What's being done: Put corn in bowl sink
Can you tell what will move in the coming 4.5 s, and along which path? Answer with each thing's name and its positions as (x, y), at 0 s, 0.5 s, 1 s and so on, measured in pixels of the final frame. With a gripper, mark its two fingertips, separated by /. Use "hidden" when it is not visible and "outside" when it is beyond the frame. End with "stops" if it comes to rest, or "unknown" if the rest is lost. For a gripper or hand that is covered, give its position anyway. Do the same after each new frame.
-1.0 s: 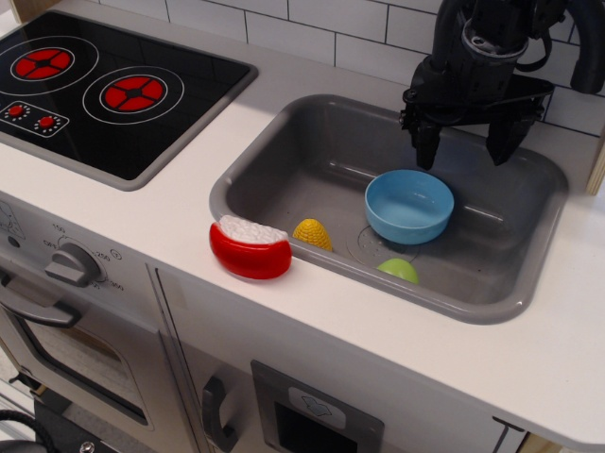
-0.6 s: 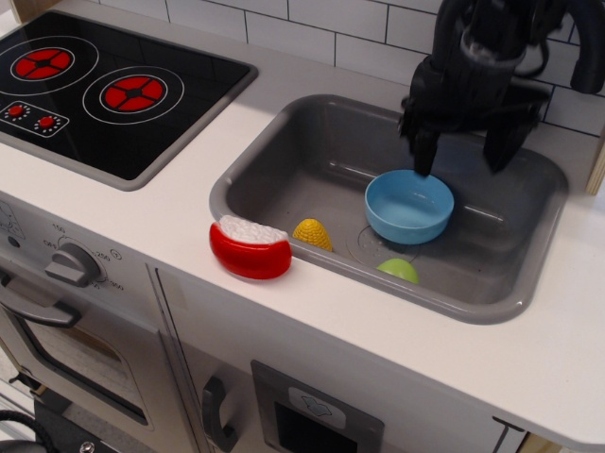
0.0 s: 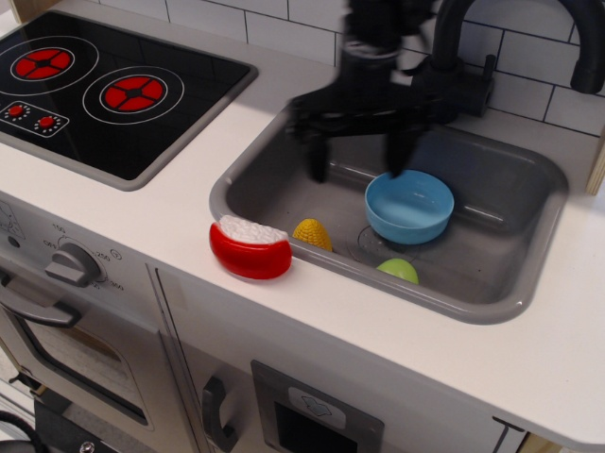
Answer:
yellow toy corn: (312, 243) (312, 243) (312, 243) (312, 243) (312, 243) (322, 236) (351, 189) (401, 174) (418, 203) (411, 203)
black robot gripper: (320, 183)/(395, 176) (298, 224)/(372, 220) (287, 233)/(358, 227) (276, 238)/(342, 234) (285, 243)/(338, 241) (297, 234)/(340, 230) (326, 190)/(367, 182) (379, 177)/(414, 164) (403, 190)/(449, 176) (390, 192)/(449, 176)

